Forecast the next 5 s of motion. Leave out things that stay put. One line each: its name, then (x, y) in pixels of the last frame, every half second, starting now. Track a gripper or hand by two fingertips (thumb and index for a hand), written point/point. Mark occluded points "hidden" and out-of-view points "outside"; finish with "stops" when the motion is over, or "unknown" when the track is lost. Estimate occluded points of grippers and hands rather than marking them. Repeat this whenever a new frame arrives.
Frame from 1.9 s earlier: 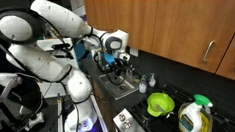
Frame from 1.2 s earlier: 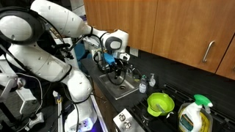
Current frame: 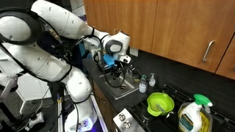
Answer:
robot gripper: (114, 79)/(118, 77) (108, 68)/(113, 66) (112, 74)/(116, 73) (116, 81)/(121, 80) (121, 89)/(125, 87) (127, 96)/(130, 94) (132, 103)/(134, 101) (129, 109)/(131, 106) (126, 116)/(128, 113) (123, 124)/(126, 121) (122, 128)/(124, 125)
human hand: outside outside outside outside outside outside (54, 69)/(57, 72) (53, 69)/(56, 72) (48, 69)/(52, 73) (45, 68)/(49, 72) (53, 65)/(57, 68)

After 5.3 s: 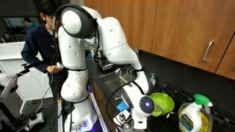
robot gripper: (122, 127)/(124, 125) (127, 131)/(130, 129) outside outside outside outside outside outside outside outside outside
human hand: (58, 66)/(62, 69) (54, 70)/(58, 73) (48, 71)/(52, 75) (42, 72)/(45, 76) (41, 71)/(44, 75) (44, 69)/(47, 73) (47, 66)/(50, 70) (49, 67)/(53, 70) (51, 66)/(55, 70) (51, 61)/(57, 65) (51, 56)/(58, 59)

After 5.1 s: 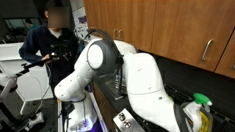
human hand: (51, 55)/(58, 59) (57, 57)/(63, 59) (60, 59)/(65, 62) (59, 63)/(63, 66) (57, 66)/(61, 70) (55, 67)/(59, 71) (55, 68)/(59, 72) (56, 69)/(60, 73) (55, 72)/(58, 77) (54, 75)/(58, 80) (55, 75)/(58, 80)

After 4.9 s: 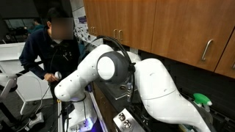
human hand: (54, 75)/(58, 80) (56, 74)/(60, 79) (54, 74)/(58, 78) (50, 74)/(54, 79) (48, 73)/(52, 78) (49, 73)/(52, 78) (50, 72)/(53, 77) (51, 71)/(55, 76) stops

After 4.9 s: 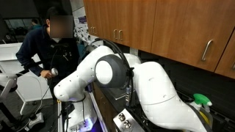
human hand: (51, 72)/(54, 76) (51, 68)/(56, 72) (50, 68)/(57, 72) (50, 68)/(57, 72) (50, 69)/(55, 73) (51, 69)/(53, 74) (50, 69)/(52, 74) (51, 67)/(54, 71) (56, 57)/(61, 59) (50, 56)/(54, 58) outside

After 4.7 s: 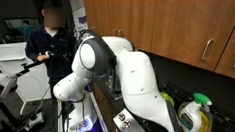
human hand: (45, 55)/(49, 58) outside outside outside outside (49, 59)/(53, 62) (48, 60)/(52, 63) (51, 60)/(55, 61) (56, 61)/(60, 63) (54, 65)/(58, 68) (52, 69)/(55, 73)

